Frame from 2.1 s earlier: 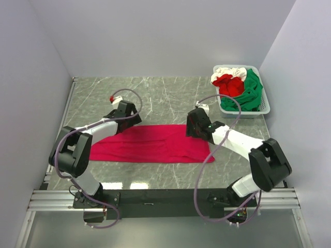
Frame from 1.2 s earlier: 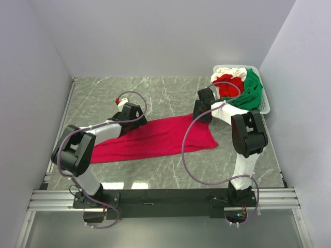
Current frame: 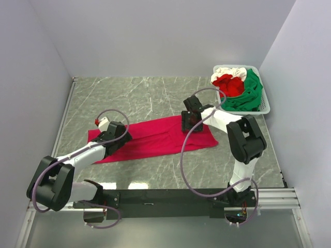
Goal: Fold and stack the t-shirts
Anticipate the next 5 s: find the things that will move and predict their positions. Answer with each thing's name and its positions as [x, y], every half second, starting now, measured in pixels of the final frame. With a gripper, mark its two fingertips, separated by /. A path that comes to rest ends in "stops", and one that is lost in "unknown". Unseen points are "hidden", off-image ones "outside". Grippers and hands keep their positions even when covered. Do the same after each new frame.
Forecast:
crimson t-shirt: [154, 139] [148, 141] [147, 139] [149, 139] [154, 140] [160, 142] [161, 142] [161, 142] [162, 142] [165, 140] [169, 137]
robot's left gripper: [114, 147]/[128, 137] [114, 154]/[127, 143] [114, 148]/[127, 138] [116, 151]/[130, 142] [124, 157]/[136, 147] [148, 164]/[162, 156] [165, 156]/[180, 151] [146, 165]/[163, 162] [149, 171]/[166, 169] [166, 171]/[182, 169] [181, 161]/[197, 160]
robot's right gripper: [184, 132]/[193, 132] [176, 122]/[186, 123] [179, 112]/[189, 112] [182, 128]/[191, 128] [180, 117]/[189, 118] [177, 102]/[186, 103] [179, 98]/[188, 100] [176, 109]/[187, 109] [176, 119]/[185, 119] [174, 111]/[183, 112] [174, 104]/[183, 105]

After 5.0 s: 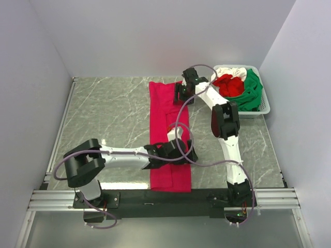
robot's left gripper: [181, 159]/[197, 158] [154, 119]/[169, 114] [166, 110]/[180, 107] [170, 112]/[184, 110] [169, 111]/[183, 109] [167, 110]/[181, 108] [168, 109]/[182, 107] [168, 108]/[182, 105] [168, 107]/[181, 105] [154, 100]/[169, 98] [143, 156]/[160, 155]
robot's right gripper: [174, 104]/[183, 105] [191, 92]/[202, 94] [185, 149]/[194, 149] [176, 174]/[184, 173] [172, 186]/[179, 184] [173, 186]/[176, 185] [176, 186]/[176, 186] [179, 189]/[179, 189] [177, 189]/[182, 188] [177, 178]/[186, 176] [186, 180]/[195, 180]

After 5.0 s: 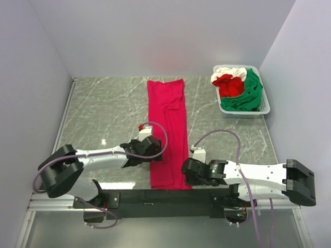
crimson t-shirt: [168, 135] [168, 135] [168, 135] [168, 135] [168, 135] [168, 135] [167, 136] [167, 136] [167, 135] [167, 128] [167, 122]
robot's left gripper: [143, 154]/[160, 154] [141, 173]/[157, 171] [142, 182]/[156, 180] [143, 187]/[155, 185] [142, 188]/[152, 185] [143, 187]/[149, 186] [144, 187]/[146, 187] [145, 187]/[145, 187] [157, 178]/[157, 178] [154, 167]/[154, 167] [150, 147]/[150, 147]
robot's right gripper: [185, 180]/[194, 180] [185, 182]/[193, 182] [186, 183]/[190, 183] [187, 184]/[188, 184] [186, 185]/[186, 185] [186, 186]/[186, 186] [185, 186]/[185, 186] [184, 186]/[184, 186] [185, 184]/[185, 184] [186, 165]/[186, 165] [183, 143]/[183, 143]

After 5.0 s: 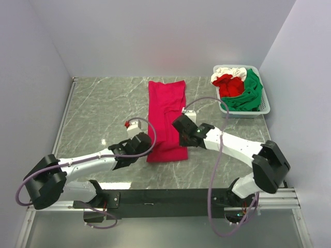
crimson t-shirt: [167, 122] [167, 119] [168, 116] [168, 114] [168, 114] [168, 114] [168, 118] [168, 126] [168, 131] stops
robot's left gripper: [150, 146]/[150, 146] [150, 128]/[150, 128] [151, 120]/[151, 120] [150, 117]/[153, 116] [158, 122]/[173, 119] [169, 133]/[183, 132] [170, 138]/[184, 139] [169, 152]/[184, 154] [162, 150]/[179, 150] [141, 162]/[158, 159] [137, 164]/[153, 159]
robot's right gripper: [184, 142]/[184, 142] [183, 125]/[183, 125] [184, 117]/[184, 117] [183, 115]/[187, 115] [183, 112]/[192, 113] [174, 118]/[182, 118] [173, 120]/[181, 120] [179, 122]/[187, 121] [185, 138]/[195, 138] [183, 159]/[193, 159] [186, 165]/[193, 165]

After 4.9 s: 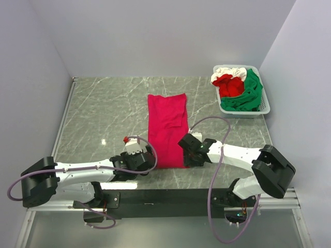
crimson t-shirt: [168, 131] [168, 131] [168, 131] [168, 131] [168, 131] [168, 131] [167, 133] [168, 143] [170, 154] [171, 145] [171, 138]
robot's left gripper: [138, 163]/[155, 159] [134, 166]/[150, 161] [135, 167]/[149, 161] [141, 162]/[149, 160] [143, 162]/[150, 161] [145, 163]/[151, 162] [149, 164]/[149, 164] [151, 176]/[151, 176] [153, 192]/[153, 192] [152, 159]/[152, 159] [152, 138]/[152, 138]
robot's right gripper: [186, 165]/[193, 165] [185, 164]/[185, 164] [184, 164]/[184, 164] [184, 164]/[184, 164] [184, 164]/[184, 164] [184, 164]/[184, 164] [184, 164]/[184, 164] [190, 175]/[190, 175] [192, 191]/[192, 191] [190, 160]/[190, 160] [191, 137]/[191, 137]

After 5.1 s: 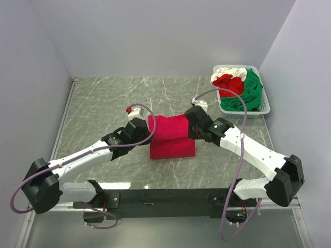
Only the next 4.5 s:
robot's left gripper: [151, 136]/[151, 136] [151, 126]/[151, 126] [151, 122]/[151, 122] [140, 111]/[156, 106] [163, 130]/[178, 129] [164, 138]/[178, 137] [146, 132]/[160, 128] [151, 136]/[163, 132] [161, 135]/[173, 131] [166, 132]/[171, 130]
robot's right gripper: [192, 133]/[192, 133] [190, 125]/[190, 125] [187, 119]/[187, 119] [183, 113]/[193, 113] [178, 125]/[187, 124] [179, 135]/[187, 134] [178, 135]/[187, 134] [178, 135]/[187, 134] stops

